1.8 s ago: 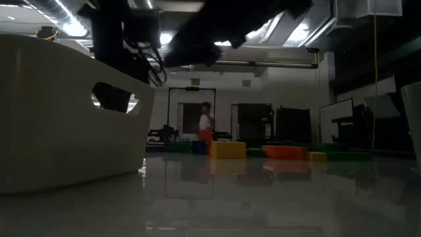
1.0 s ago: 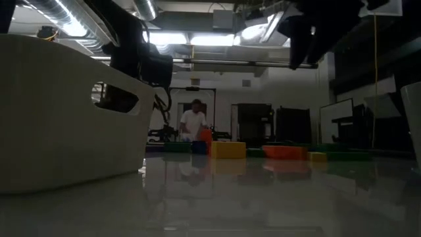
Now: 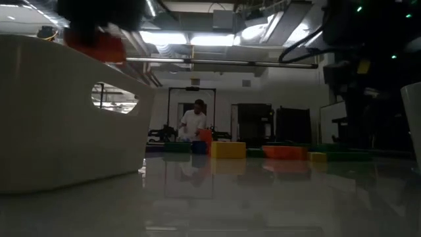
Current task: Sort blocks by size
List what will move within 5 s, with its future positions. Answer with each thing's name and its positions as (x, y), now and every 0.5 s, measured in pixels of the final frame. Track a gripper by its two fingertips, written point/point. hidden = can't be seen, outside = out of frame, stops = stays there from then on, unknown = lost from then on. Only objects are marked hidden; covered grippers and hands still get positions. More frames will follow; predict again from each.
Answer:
orange rectangular block: (95, 47) (83, 86) hidden hidden hidden hidden hidden hidden hidden hidden hidden
long flat green block: (347, 156) (347, 156) (347, 156) (347, 156) (347, 156) (322, 147) (267, 110) (237, 92) (228, 90) (228, 91) (227, 94)
small yellow block: (317, 157) (317, 157) (317, 157) (317, 157) (317, 157) (303, 157) (298, 156) stops
red-orange rectangular block: (283, 152) (283, 152) (283, 152) (283, 152) (283, 152) (276, 152) (272, 152) stops
small orange block: (302, 153) (302, 153) (302, 153) (302, 153) (302, 153) (289, 153) (286, 153) stops
robot's left gripper: (85, 58)/(84, 47) (65, 86)/(61, 73) (65, 96)/(58, 77) (65, 96)/(58, 77) (66, 96)/(57, 77) (99, 85)/(91, 64) (187, 57)/(199, 32) (201, 73)/(213, 54) (210, 88)/(223, 71) (220, 97)/(232, 82) (224, 92)/(227, 89)
robot's right gripper: (371, 134)/(354, 126) (368, 140)/(353, 136) (367, 141)/(352, 137) (354, 148)/(342, 144) (359, 162)/(349, 158) (334, 144)/(328, 146) (266, 109)/(262, 110) (231, 80)/(232, 81) (227, 89)/(229, 91) stops

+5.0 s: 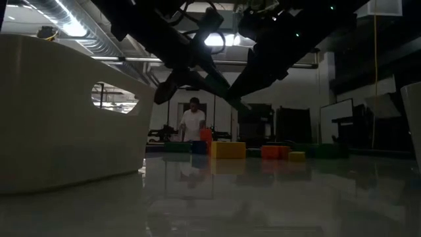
long flat green block: (227, 94) (213, 90) (110, 52) hidden hidden hidden hidden hidden hidden hidden hidden
small green block: (340, 151) (340, 151) (340, 151) (340, 151) (340, 151) (340, 151) (342, 151) (361, 134) (385, 100) hidden hidden
robot's left gripper: (224, 92)/(227, 89) (212, 87)/(214, 83) (124, 32)/(123, 22) (57, 62)/(53, 53) (69, 75)/(66, 68) (53, 96)/(41, 77) (52, 75)/(38, 52) (148, 71)/(146, 59) (217, 69)/(219, 63) (225, 112)/(229, 110) (224, 115)/(228, 113)
robot's right gripper: (227, 89)/(229, 91) (270, 93)/(265, 92) (328, 123)/(316, 119) (347, 129)/(336, 124) (345, 130)/(333, 128) (349, 143)/(337, 141) (351, 151)/(345, 150) (368, 133)/(363, 134) (396, 98)/(387, 101) outside outside

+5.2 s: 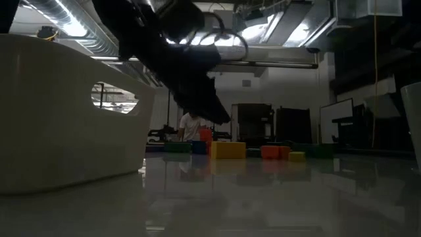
green cube block: (322, 151) (322, 151) (322, 151) (322, 151) (322, 151) (322, 151) (322, 151) (322, 151) (327, 148) (338, 134) (343, 93)
large yellow block: (228, 150) (228, 150) (230, 150) (233, 125) (185, 61) (109, 24) hidden hidden hidden hidden hidden
robot's left gripper: (222, 125)/(228, 123) (218, 143)/(225, 145) (219, 149)/(223, 151) (224, 136)/(228, 135) (203, 51)/(203, 38) (57, 48)/(41, 17) (49, 82)/(29, 54) (56, 77)/(36, 45) (69, 81)/(53, 54) (145, 69)/(139, 51) (179, 72)/(186, 61)
robot's right gripper: outside outside outside/(420, 65) (363, 78)/(345, 83) (329, 106)/(323, 105) (320, 112)/(316, 111) (323, 132)/(319, 130) (327, 146)/(323, 142) (332, 151)/(327, 150) (343, 129)/(339, 132) (361, 84)/(351, 92)

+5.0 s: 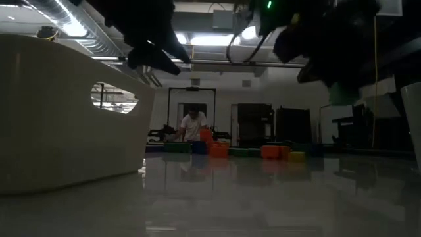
long red-orange block: (218, 151) (218, 151) (218, 151) (218, 151) (218, 151) (216, 151) (214, 151) (199, 150) (181, 150) stops
robot's left gripper: (179, 72)/(186, 61) (216, 100)/(227, 91) (215, 125)/(228, 119) (212, 130)/(226, 125) (227, 116)/(240, 107) (226, 132)/(239, 125) (220, 146)/(233, 141) (183, 142)/(195, 140) (176, 128)/(189, 124) (176, 146)/(190, 144) (178, 152)/(192, 150)
robot's right gripper: (361, 84)/(351, 92) outside outside outside outside outside outside outside outside outside outside

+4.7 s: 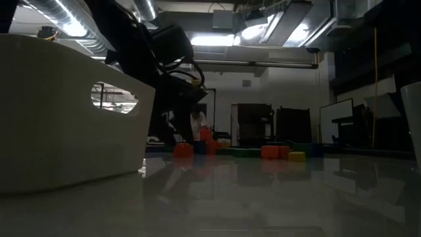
red-orange rectangular block: (271, 152) (271, 152) (271, 152) (271, 152) (271, 152) (271, 152) (271, 152) (271, 152) (268, 152) (266, 151) (242, 133)
long red-orange block: (184, 150) (180, 150) (179, 137) (128, 81) (95, 84) (101, 106) (108, 107) stops
flat green block: (251, 153) (251, 153) (251, 153) (251, 153) (251, 153) (251, 153) (251, 153) (251, 153) (250, 153) (249, 153) (242, 152)
robot's left gripper: (177, 146)/(191, 143) (175, 158)/(189, 156) (178, 152)/(184, 152) (146, 83)/(145, 68) (82, 84)/(63, 60) (88, 97)/(62, 76) (87, 99)/(59, 79) (87, 98)/(60, 78) (87, 99)/(59, 78) (87, 99)/(60, 78) (86, 90)/(62, 66)
robot's right gripper: outside outside outside (345, 70)/(317, 76) (258, 89)/(257, 91) (249, 132)/(261, 128) (261, 140)/(270, 135) (266, 151)/(273, 144) (265, 149)/(268, 146) (265, 147)/(265, 147) (243, 132)/(244, 132)

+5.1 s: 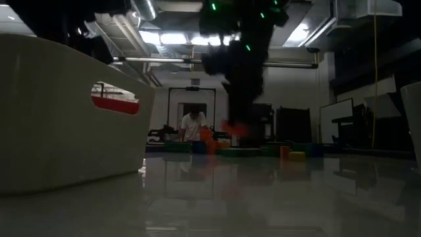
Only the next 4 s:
red-orange rectangular block: (236, 128) (153, 45) hidden hidden (33, 20) hidden hidden hidden hidden
robot's left gripper: (86, 81)/(61, 54) (83, 73)/(69, 60) (120, 72)/(122, 73) (122, 76)/(127, 76) (122, 77)/(127, 77) (121, 94)/(122, 96) (129, 126)/(125, 130) (129, 147)/(124, 151) (132, 145)/(127, 149)
robot's right gripper: (230, 119)/(230, 119) (157, 16)/(157, 16) outside outside outside (131, 0)/(127, 9) (259, 35)/(246, 38) (265, 59)/(257, 61) (258, 69)/(252, 71)

